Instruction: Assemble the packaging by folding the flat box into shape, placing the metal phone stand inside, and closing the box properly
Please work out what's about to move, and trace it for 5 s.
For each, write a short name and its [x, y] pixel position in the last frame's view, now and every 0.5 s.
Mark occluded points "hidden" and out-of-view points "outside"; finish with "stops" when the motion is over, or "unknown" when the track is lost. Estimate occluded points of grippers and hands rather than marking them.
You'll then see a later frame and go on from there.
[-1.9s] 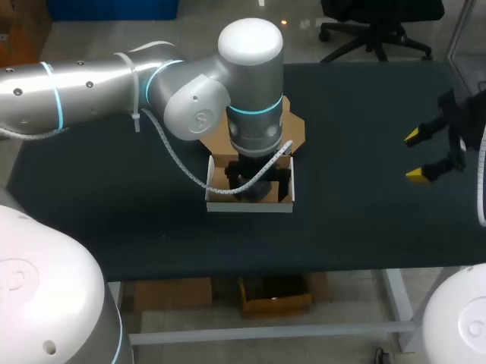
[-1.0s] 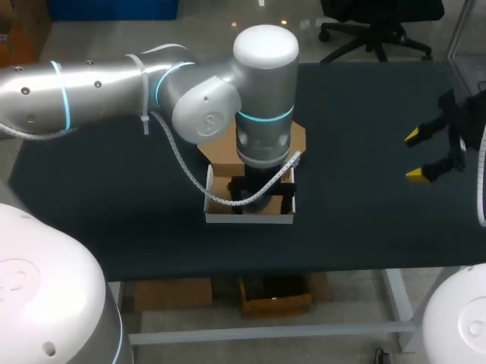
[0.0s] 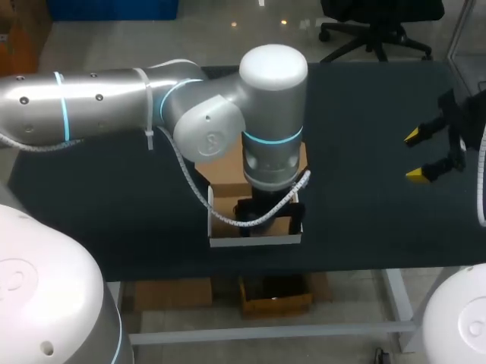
robot's left gripper: [268, 232] [267, 224] [247, 199] [219, 176] [215, 172] [215, 165] [198, 157] [189, 155] [199, 154] [201, 152] [207, 152]
robot's right gripper: [413, 156] [413, 156] [413, 156] [413, 156] [413, 156] [411, 144] [407, 131] [393, 125] [384, 122] [382, 122] [368, 117]

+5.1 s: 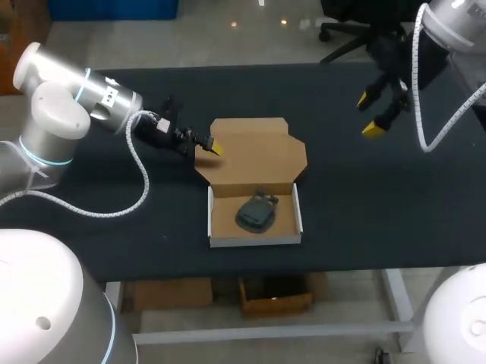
robot's left gripper: [208, 153] [213, 153] stops
robot's right gripper: [366, 116] [360, 116] [357, 115] [356, 114] [356, 114] [355, 114] [353, 114] [352, 113] [351, 112] [348, 108] [342, 104]

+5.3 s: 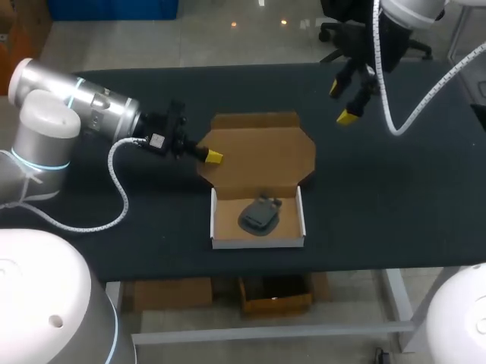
white cardboard box: [257, 180] [258, 182] [259, 184] [260, 186] [261, 187] [262, 189] stops
robot's right gripper: [339, 104] [339, 103] [340, 103] [339, 103] [336, 102] [330, 102] [313, 95] [304, 88] [279, 84] [264, 100] [262, 120]

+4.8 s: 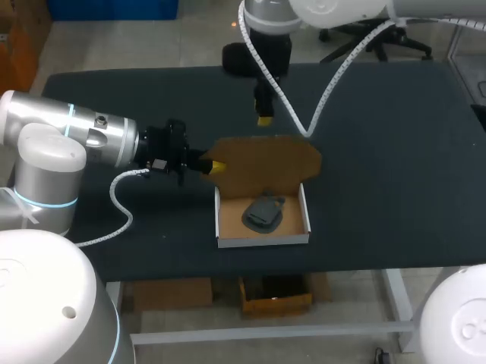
robot's right gripper: [262, 112] [264, 127] [266, 134] [264, 138] [262, 141] [260, 143] [260, 145] [259, 145] [258, 146] [254, 141] [254, 117]

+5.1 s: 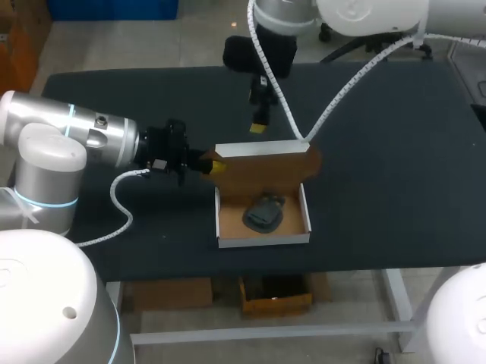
white cardboard box: [262, 193] [262, 194] [264, 198] [265, 207] [264, 211] [264, 212] stops
robot's left gripper: [219, 163] [219, 163] [222, 170] [222, 179] [221, 182] [222, 183] [222, 183] [222, 183] [223, 194] [223, 198] [223, 199]
robot's right gripper: [256, 111] [265, 103] [269, 106] [275, 113] [282, 119] [281, 123] [301, 139] [306, 144] [307, 145] [303, 163] [310, 180]

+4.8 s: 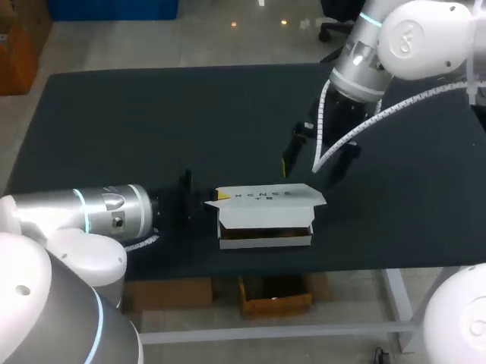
robot's left gripper: [223, 199] [223, 199] [223, 201] [222, 203] [223, 204] [222, 204] [215, 203] [198, 207] [181, 199] [172, 186] [180, 180]
robot's right gripper: [311, 178] [310, 184] [312, 191] [316, 199] [315, 205] stops

